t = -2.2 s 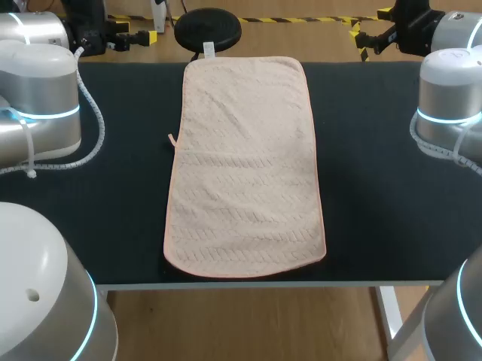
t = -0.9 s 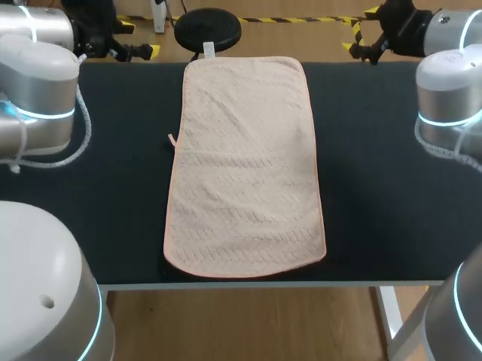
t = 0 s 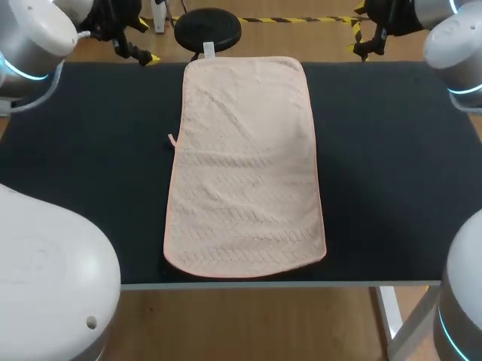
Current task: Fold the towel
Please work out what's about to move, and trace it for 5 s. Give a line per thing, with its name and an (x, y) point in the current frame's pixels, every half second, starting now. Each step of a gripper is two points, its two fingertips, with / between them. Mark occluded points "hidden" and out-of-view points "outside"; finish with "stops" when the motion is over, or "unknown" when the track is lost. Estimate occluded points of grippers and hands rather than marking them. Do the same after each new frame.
robot's left gripper: (149, 31)/(158, 59) (173, 55)/(172, 84) (187, 81)/(186, 107) (188, 91)/(188, 116) (193, 101)/(190, 126) (199, 114)/(196, 138) (200, 116)/(197, 140) (200, 124)/(197, 147) (201, 123)/(198, 146) (200, 130)/(199, 142) (200, 136)/(200, 136)
robot's right gripper: (345, 49)/(353, 16) (324, 75)/(326, 44) (312, 99)/(313, 71) (307, 105)/(307, 78) (305, 117)/(304, 92) (300, 138)/(297, 116) (299, 145)/(298, 123) (297, 147)/(296, 126) (298, 151)/(297, 130) (297, 147)/(297, 133) (299, 138)/(299, 137)

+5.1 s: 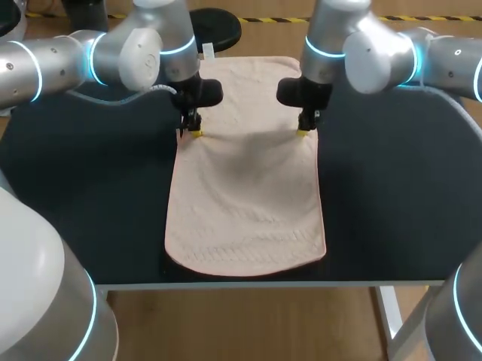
pink towel: (246, 165) (246, 141) (246, 116) (246, 80) (246, 44) (248, 47) (254, 74) (257, 104) (259, 129) (257, 132) (255, 127)
robot's left gripper: (200, 135)/(200, 136) (200, 110)/(200, 111) (189, 63)/(189, 64) outside outside outside (198, 18)/(198, 19) (194, 71)/(194, 72) (202, 104)/(202, 104) (202, 107)/(202, 107) (204, 101)/(204, 101)
robot's right gripper: (300, 137)/(300, 136) (297, 115)/(297, 115) (302, 58)/(302, 57) outside outside outside (317, 18)/(317, 17) (321, 67)/(321, 66) (318, 105)/(318, 105) (310, 104)/(310, 103) (304, 96)/(304, 96)

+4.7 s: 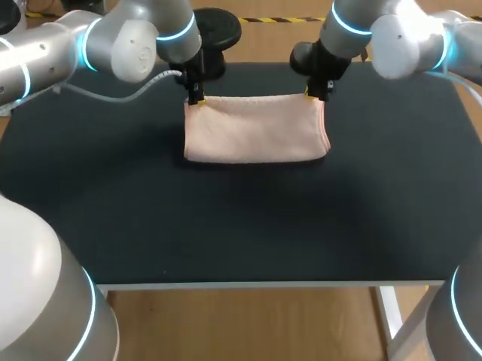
robot's left gripper: (203, 102)/(203, 102) (204, 98)/(204, 98) (204, 96)/(204, 98) (199, 84)/(200, 101) (184, 78)/(183, 101) (167, 91)/(166, 115) stops
robot's right gripper: (307, 100)/(307, 100) (303, 93)/(303, 93) (300, 93)/(301, 89) (301, 101)/(305, 77) (300, 106)/(303, 80) (299, 110)/(301, 83) (301, 110)/(300, 83) (296, 105)/(299, 78) (307, 102)/(320, 82) (316, 105)/(334, 99) (313, 111)/(329, 119)

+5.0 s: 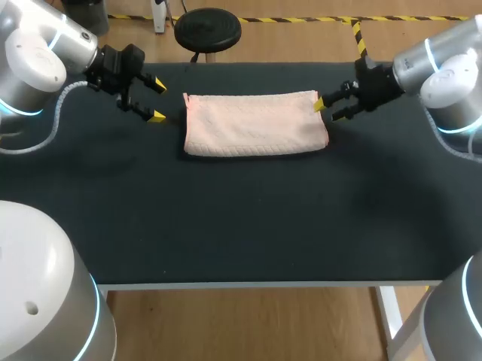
pink towel: (255, 125) (255, 125) (255, 125) (255, 124) (255, 123) (240, 116) (222, 118) (218, 120) (223, 121) stops
robot's right gripper: (313, 111)/(329, 119) (308, 111)/(323, 121) (301, 113)/(317, 124) (295, 114)/(309, 123) (293, 109)/(295, 110) (251, 85)/(252, 86) (208, 94)/(209, 95) (179, 90)/(190, 96) (186, 69)/(210, 80) (234, 69)/(260, 77) (253, 75)/(271, 78)

